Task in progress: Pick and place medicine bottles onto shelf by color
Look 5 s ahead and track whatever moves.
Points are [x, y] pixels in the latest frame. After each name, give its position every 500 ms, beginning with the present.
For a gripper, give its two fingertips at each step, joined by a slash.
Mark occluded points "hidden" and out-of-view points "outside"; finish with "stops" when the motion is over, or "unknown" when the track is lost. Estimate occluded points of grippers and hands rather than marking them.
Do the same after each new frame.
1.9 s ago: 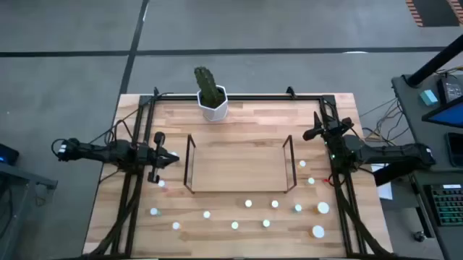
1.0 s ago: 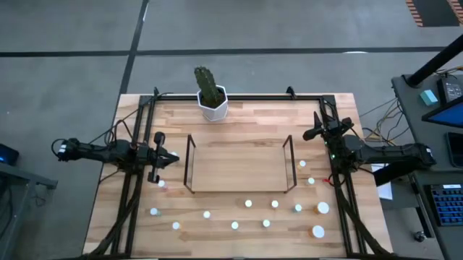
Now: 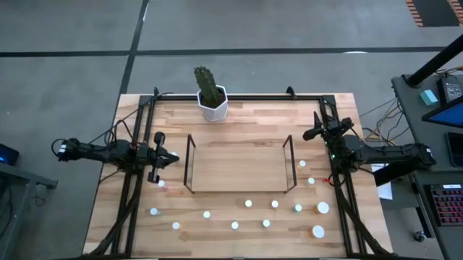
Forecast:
robot's left gripper: [181, 159]/[181, 159] [180, 159]/[180, 159] [165, 149]/[165, 149] [164, 148]/[164, 148] [162, 147]/[162, 147] [155, 143]/[155, 143] [159, 131]/[159, 131] [179, 124]/[179, 124] [162, 138]/[162, 138] [164, 147]/[166, 153] [166, 149]/[169, 156]
robot's right gripper: [313, 112]/[317, 110] [313, 112]/[317, 110] [313, 112]/[317, 110] [313, 112]/[317, 110] [307, 114]/[310, 112] [295, 131]/[296, 127] [296, 130]/[297, 126] [299, 125]/[300, 120] [296, 131]/[297, 126] stops

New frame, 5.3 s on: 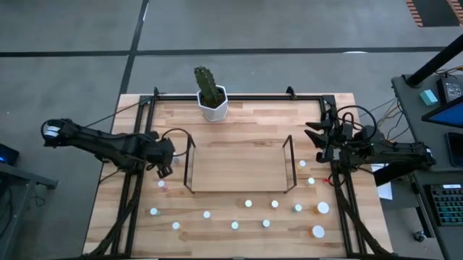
robot's left gripper: [167, 150]/[170, 157] [171, 150]/[175, 157] [172, 148]/[176, 154] [169, 148]/[174, 158] [170, 149]/[176, 158] [171, 150]/[175, 156] [173, 151]/[175, 155] [168, 149]/[171, 153] [168, 137]/[171, 140] [199, 136]/[202, 140] [220, 155]/[223, 159]

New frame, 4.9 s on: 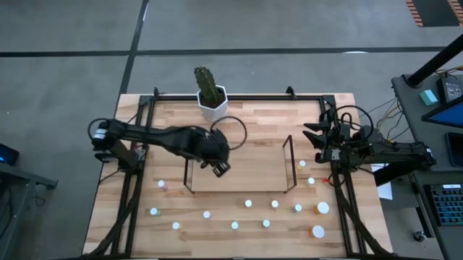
robot's left gripper: [218, 151]/[221, 154] [222, 164]/[225, 168] [225, 165]/[228, 169] [222, 167]/[225, 170] [223, 166]/[227, 170] [218, 163]/[223, 168] [219, 159]/[222, 166] [214, 170]/[211, 180] [210, 170]/[208, 180] [202, 168]/[200, 178] [194, 164]/[192, 174]
robot's right gripper: [294, 133]/[295, 128] [294, 133]/[295, 128] [294, 133]/[295, 128] [294, 133]/[295, 128] [294, 134]/[294, 128] [294, 133]/[295, 128] [285, 143]/[285, 137] [273, 158]/[273, 153] [266, 199]/[266, 197] [263, 214]/[263, 214] [251, 207]/[251, 205]

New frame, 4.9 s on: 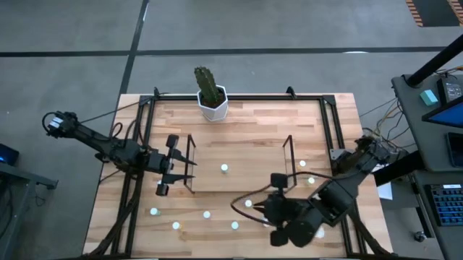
robot's left gripper: [197, 165]/[194, 175] [189, 161]/[187, 171] stops
robot's right gripper: [254, 206]/[254, 206] [246, 204]/[247, 193] [247, 208]/[247, 194] [248, 210]/[248, 198] [248, 208]/[248, 197] [248, 206]/[248, 201] [242, 204]/[242, 198] [244, 166]/[244, 161] [246, 158]/[247, 153] [247, 157]/[247, 152] [250, 159]/[251, 155]

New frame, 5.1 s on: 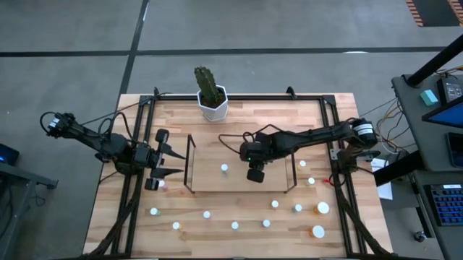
robot's left gripper: [186, 159]/[183, 169] [186, 159]/[184, 169] [186, 159]/[184, 169] [186, 159]/[184, 169] [187, 160]/[185, 170] [194, 163]/[191, 173] [204, 179]/[200, 189] [206, 209]/[200, 219] [207, 226]/[201, 237] [207, 232]/[201, 242] [207, 232]/[201, 242]
robot's right gripper: [250, 161]/[251, 156] [251, 157]/[252, 153] [251, 157]/[252, 152] [250, 158]/[252, 150] [246, 184]/[247, 175] [258, 213]/[258, 203] [266, 222]/[266, 212] [262, 231]/[262, 217] [245, 238]/[245, 224] [235, 233]/[236, 220] [233, 229]/[235, 219]

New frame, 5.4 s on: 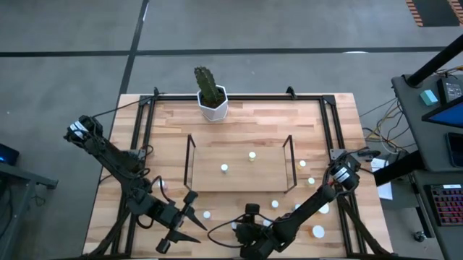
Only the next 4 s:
green bottle with white cap: [234, 226] [227, 220] [225, 198] [226, 183] hidden hidden hidden [224, 183] [224, 183]
robot's left gripper: [207, 232]/[201, 242] [198, 222]/[192, 232] [186, 208]/[181, 218] [184, 205]/[179, 215] [184, 205]/[179, 215] [184, 205]/[179, 215] [185, 205]/[180, 216] [195, 210]/[191, 221] [212, 216]/[211, 227]
robot's right gripper: [234, 227]/[234, 221] [227, 226]/[228, 221] [218, 202]/[220, 196] [221, 188]/[224, 183] [222, 183]/[224, 178] [222, 183]/[225, 176] [221, 183]/[225, 174] [239, 198]/[239, 188] [257, 198]/[255, 189]

